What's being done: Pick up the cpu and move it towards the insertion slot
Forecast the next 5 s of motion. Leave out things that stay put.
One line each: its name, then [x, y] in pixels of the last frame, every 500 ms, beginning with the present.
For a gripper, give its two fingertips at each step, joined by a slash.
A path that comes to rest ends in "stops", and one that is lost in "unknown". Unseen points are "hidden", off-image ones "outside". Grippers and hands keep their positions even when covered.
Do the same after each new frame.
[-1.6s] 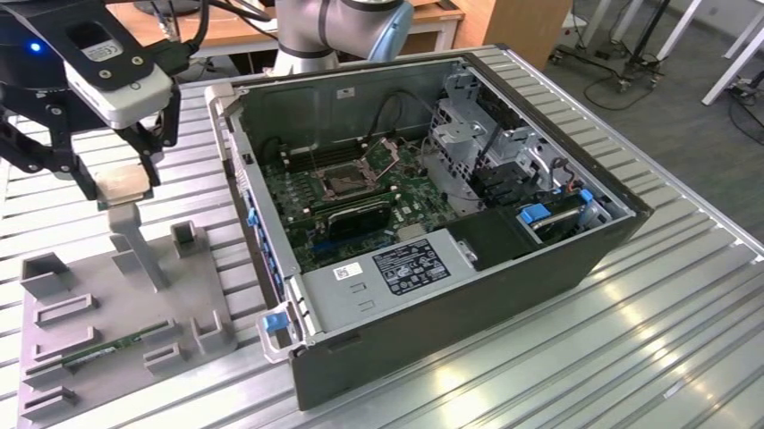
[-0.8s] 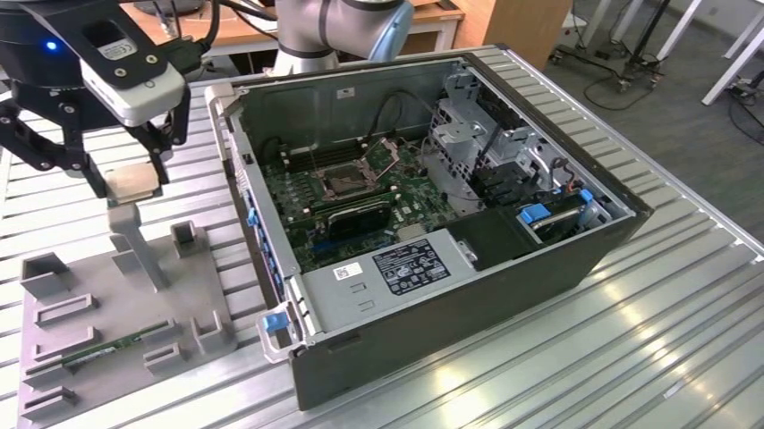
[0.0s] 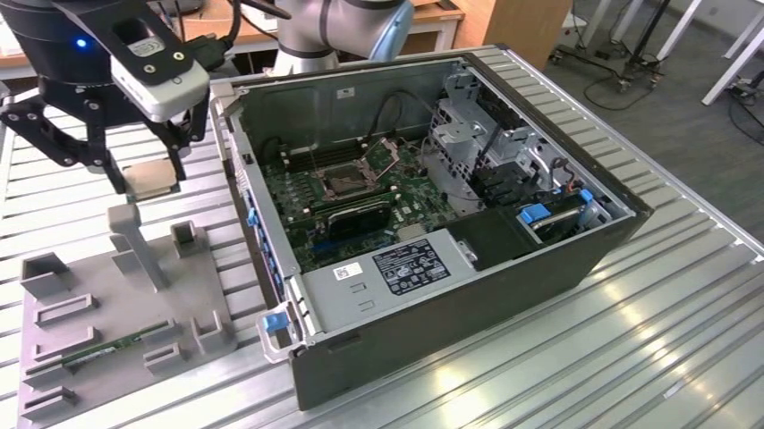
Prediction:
silver CPU chip: [150, 179] [162, 176] [173, 174] [184, 171] [195, 169] [205, 167] [213, 165] [222, 164] [233, 162] [244, 160] [254, 157]
gripper: [245, 238]/[201, 250] [256, 235]/[212, 247] [266, 232]/[223, 244] [275, 230]/[233, 242] [283, 227]/[242, 239] [289, 226]/[248, 237] [296, 224]/[256, 235] [305, 221]/[266, 233] [313, 219]/[275, 230] [322, 217]/[284, 228] [332, 214]/[294, 225]

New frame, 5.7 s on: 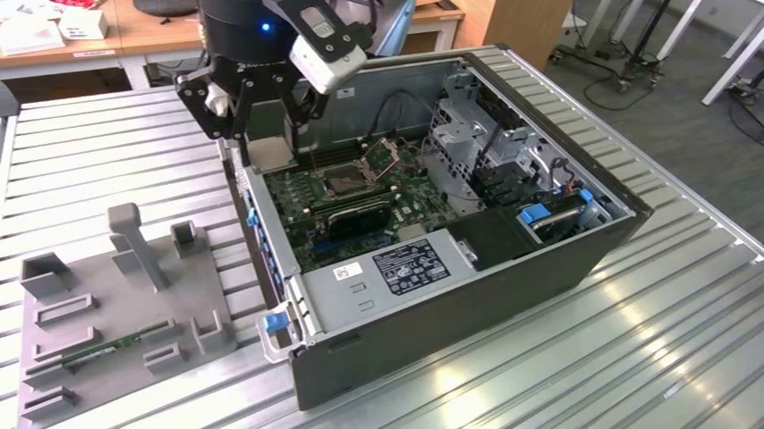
silver CPU chip: [270, 154] [279, 152] [287, 150] [297, 148] [306, 147] [316, 145] [325, 143] [335, 141] [341, 140] [347, 138] [353, 137]
gripper: [344, 211]/[307, 221] [351, 209]/[315, 219] [358, 207]/[323, 217] [366, 205]/[331, 215] [373, 203]/[339, 213] [380, 201]/[347, 211] [388, 199]/[355, 208] [396, 197]/[363, 206] [404, 195]/[372, 204] [412, 192]/[380, 201] [416, 191]/[385, 200]

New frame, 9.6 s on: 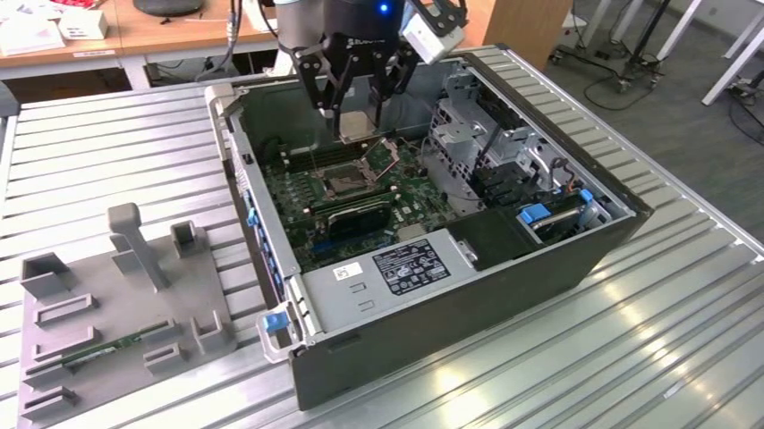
silver CPU chip: [356, 126] [355, 126] [354, 125] [354, 124] [353, 124] [353, 124] [352, 122] [349, 118] [345, 115] stops
gripper: [412, 181]/[382, 189] [412, 180]/[382, 189] [411, 179]/[381, 188] [410, 178]/[380, 187] [410, 178]/[380, 186] [410, 178]/[380, 186] [409, 176]/[379, 184] [405, 172]/[375, 180] [400, 168]/[371, 176] [397, 165]/[367, 172] [395, 164]/[366, 171]

